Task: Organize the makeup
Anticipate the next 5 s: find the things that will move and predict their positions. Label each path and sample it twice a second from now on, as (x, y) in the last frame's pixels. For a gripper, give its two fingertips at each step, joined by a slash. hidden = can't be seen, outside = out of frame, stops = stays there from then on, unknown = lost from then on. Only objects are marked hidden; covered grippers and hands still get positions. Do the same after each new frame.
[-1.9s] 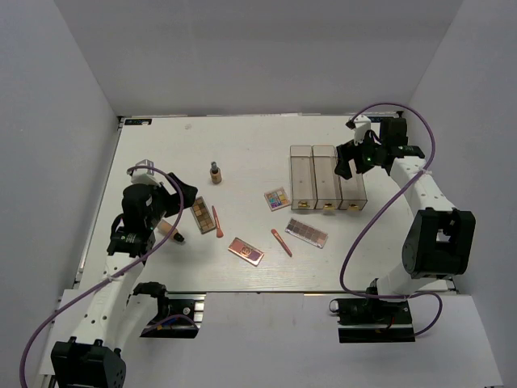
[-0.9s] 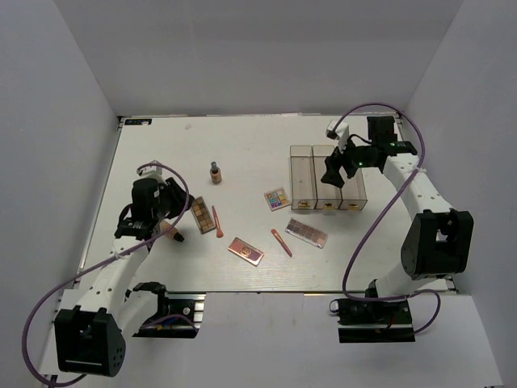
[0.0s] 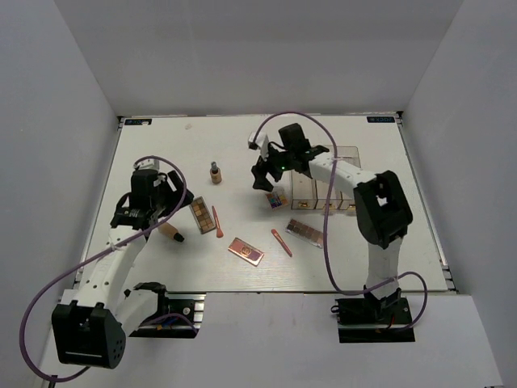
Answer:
foundation pump bottle: (216, 173) (216, 173) (216, 173) (216, 173) (215, 172) (218, 174) (255, 134) (302, 150) (304, 157) (303, 160) (302, 161)
robot's left gripper: (172, 204)/(192, 195) (169, 208)/(188, 198) (169, 211)/(188, 201) (169, 210)/(188, 200) (169, 211)/(188, 201) (168, 215)/(187, 204) (170, 223)/(188, 211) (171, 226)/(189, 214) (172, 226)/(189, 213) (172, 228)/(189, 215) (169, 232)/(187, 219)
robot's right gripper: (253, 186)/(260, 168) (230, 179)/(234, 159) (214, 183)/(216, 163) (213, 179)/(216, 161) (213, 175)/(215, 164) (216, 176)/(218, 168) (250, 137)/(254, 127) (303, 154)/(308, 147) (299, 159)/(305, 153) stops

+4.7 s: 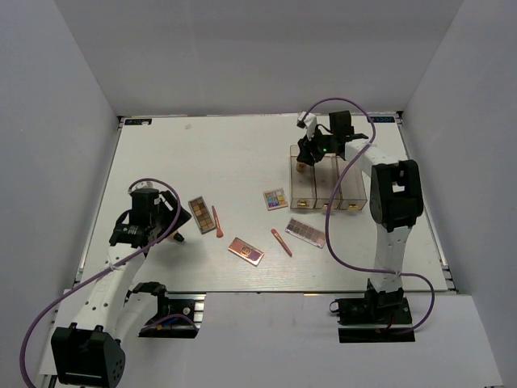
beige tube with black cap: (170, 230) (170, 230) (170, 230) (170, 230) (179, 217) (227, 189) (273, 176) (300, 177) (304, 185) stops
robot's left gripper: (171, 228)/(189, 215) (167, 235)/(184, 221) (162, 242)/(178, 230) (165, 243)/(179, 233) (170, 230)/(179, 225) (225, 194)/(233, 190) (286, 179)/(295, 178) (301, 181)/(309, 180) (302, 182)/(314, 181) (293, 168)/(296, 168) (233, 201)/(251, 199)
robot's right gripper: (298, 159)/(303, 151) (298, 158)/(305, 148) (306, 145)/(317, 131) (307, 152)/(319, 137) (308, 153)/(315, 143) (313, 151)/(313, 151) (327, 147)/(327, 146) (333, 150)/(334, 149) (332, 151)/(336, 149) (322, 167)/(328, 157) (316, 221)/(316, 198)

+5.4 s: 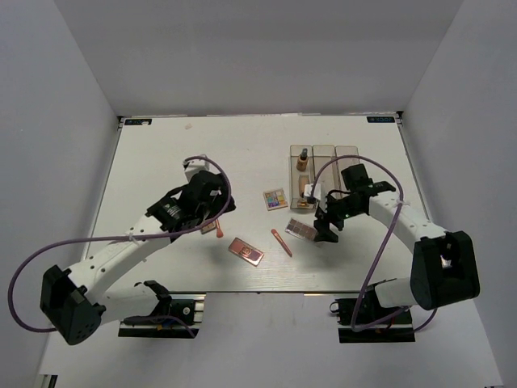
long mauve eyeshadow palette: (306, 233) (306, 233) (306, 233) (306, 233) (304, 231) (305, 193) (325, 171) (326, 172) (325, 177) stops
robot's left gripper: (211, 205)/(232, 199) (202, 212)/(223, 205) (202, 214)/(222, 206) (201, 215)/(222, 207) (199, 218)/(220, 210) (191, 212)/(212, 203) (187, 213)/(208, 205) (189, 214)/(209, 207) (192, 212)/(213, 205) (188, 210)/(207, 203) (194, 211)/(207, 206)
robot's right gripper: (314, 239)/(315, 217) (308, 237)/(313, 217) (303, 239)/(310, 218) (302, 237)/(307, 224) (301, 244)/(304, 230) (298, 200)/(305, 188) (317, 169)/(330, 162) (319, 165)/(333, 162) (315, 165)/(336, 161) (320, 165)/(341, 161) (320, 168)/(341, 164)

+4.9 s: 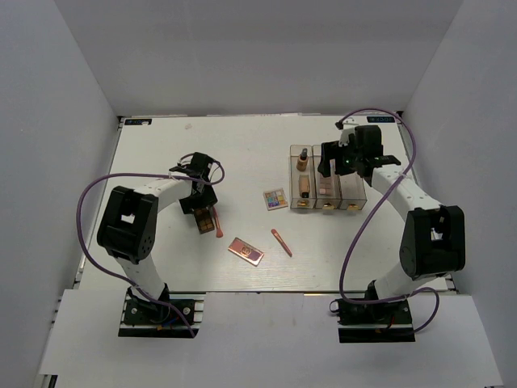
brown eyeshadow palette: (202, 215) (201, 211) (256, 174) (312, 168) (326, 168) (329, 168) (328, 174) (325, 179) stops
robot's left gripper: (192, 211)/(209, 206) (191, 213)/(205, 208) (246, 162)/(259, 160) (312, 161)/(323, 159) (324, 162)/(335, 161) (327, 158)/(339, 156) (324, 162)/(338, 160) (322, 162)/(339, 160) (312, 148)/(321, 148) (252, 195)/(273, 198) (205, 212)/(226, 204)
robot's right gripper: (320, 169)/(341, 164) (320, 169)/(342, 164) (341, 160)/(341, 160) (351, 163)/(352, 163) (357, 164)/(359, 164) (357, 165)/(361, 165) (356, 165)/(361, 165) (354, 165)/(360, 165) (330, 179)/(339, 170) (314, 195)/(316, 171) (285, 198)/(278, 175)

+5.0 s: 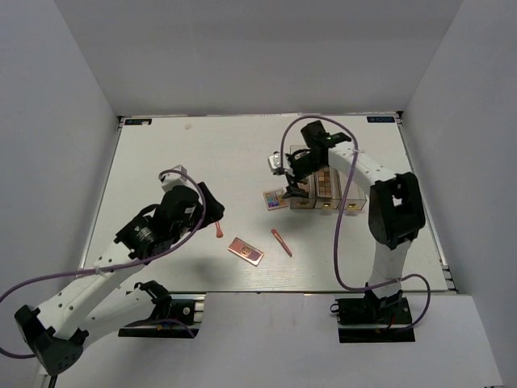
square multicolour palette: (275, 199) (275, 199) (275, 199) (275, 199) (275, 199) (276, 199) (277, 199) (296, 182) (316, 173) (326, 177) (327, 178)
robot's left gripper: (201, 215)/(223, 206) (196, 224)/(217, 214) (195, 229)/(215, 218) (195, 228)/(215, 217) (195, 228)/(215, 217) (195, 228)/(215, 217) (197, 228)/(216, 217) (210, 228)/(229, 217) (224, 233)/(242, 223) (231, 236)/(249, 226) (235, 237)/(253, 225)
robot's right gripper: (281, 198)/(273, 175) (272, 210)/(264, 190) (273, 207)/(268, 187) (271, 206)/(267, 185) (272, 206)/(267, 186) (274, 210)/(269, 192) (271, 213)/(267, 196) (259, 190)/(259, 173) (304, 178)/(311, 162) (318, 180)/(321, 163) (323, 184)/(323, 164)

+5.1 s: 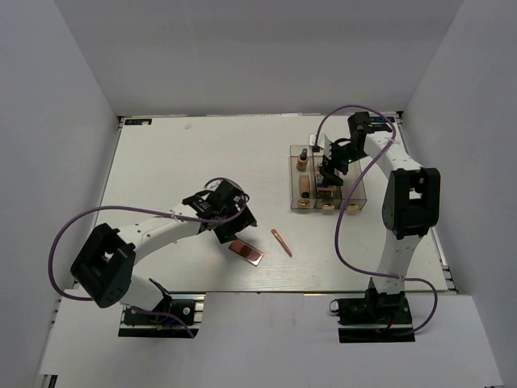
pink blush palette: (246, 251) (246, 251) (246, 251) (249, 246) (296, 183) (321, 168) (326, 168) (327, 175) (326, 179) (326, 183) (326, 184)
robot's left gripper: (237, 237)/(255, 225) (234, 243)/(253, 231) (234, 255)/(252, 244) (240, 255)/(252, 247) (288, 182)/(302, 177) (314, 168)/(326, 165) (324, 163)/(336, 160) (320, 174)/(332, 172) (318, 175)/(333, 172) (314, 165)/(325, 163) (236, 191)/(256, 185)
robot's right gripper: (322, 185)/(323, 164) (320, 174)/(324, 153) (316, 182)/(320, 163) (317, 181)/(322, 161) (336, 155)/(336, 155) (355, 152)/(355, 152) (358, 154)/(358, 154) (358, 155)/(358, 155) (357, 156)/(359, 155) (336, 174)/(350, 157) (298, 223)/(301, 209)

